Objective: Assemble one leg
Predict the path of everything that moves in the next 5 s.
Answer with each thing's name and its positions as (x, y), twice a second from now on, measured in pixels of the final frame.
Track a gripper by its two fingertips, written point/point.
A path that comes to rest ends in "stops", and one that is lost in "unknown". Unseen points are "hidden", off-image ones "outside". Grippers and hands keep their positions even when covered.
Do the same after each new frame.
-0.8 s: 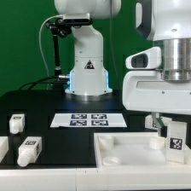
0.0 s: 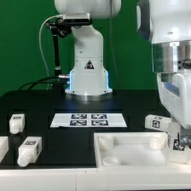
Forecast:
gripper: (179, 137)/(184, 142) (176, 136)/(189, 143) (163, 137)/outside (158, 139)/outside (168, 139)/(185, 141) (166, 137)/(174, 142) (167, 136)/(173, 141) (153, 134)/(185, 142) (161, 134)/outside (170, 135)/(188, 136) (172, 134)/(187, 138)

